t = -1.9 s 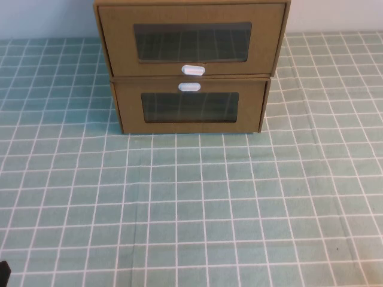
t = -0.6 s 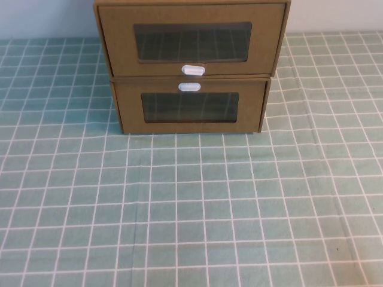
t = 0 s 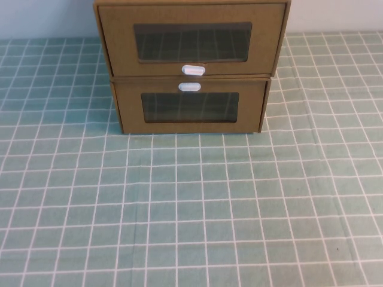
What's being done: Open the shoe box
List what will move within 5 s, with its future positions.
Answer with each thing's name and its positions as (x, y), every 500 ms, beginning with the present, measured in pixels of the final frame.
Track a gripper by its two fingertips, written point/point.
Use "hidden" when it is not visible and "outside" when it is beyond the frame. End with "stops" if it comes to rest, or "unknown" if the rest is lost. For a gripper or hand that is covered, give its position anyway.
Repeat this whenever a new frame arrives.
brown cardboard shoe box drawer: (192, 39) (192, 39) (192, 39) (192, 39) (192, 39) (192, 39) (194, 43) (196, 49) (194, 49) (194, 59) (193, 71)
left gripper: outside outside outside outside outside outside (180, 0)/(175, 2) (200, 1)/(196, 5) (200, 0)/(195, 5) (196, 0)/(190, 2) outside
right gripper: outside outside outside outside outside (247, 97)/(238, 143) (205, 91)/(197, 123) (199, 74)/(195, 96) (198, 77)/(196, 86) (198, 97)/(193, 108) (199, 117)/(182, 143)

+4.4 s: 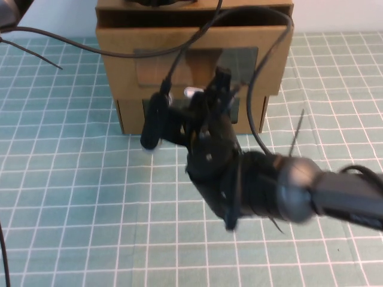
brown cardboard shoe box drawer: (194, 56) (194, 69) (193, 81) (192, 91) stops
left gripper: (196, 0)/(190, 2) outside outside outside outside outside outside (7, 195)/(9, 261) outside outside (2, 264)/(5, 271)
right gripper: (198, 93)/(196, 102) (199, 113)/(185, 136) (200, 133)/(173, 170) (200, 149)/(165, 197) outside outside outside outside outside outside outside

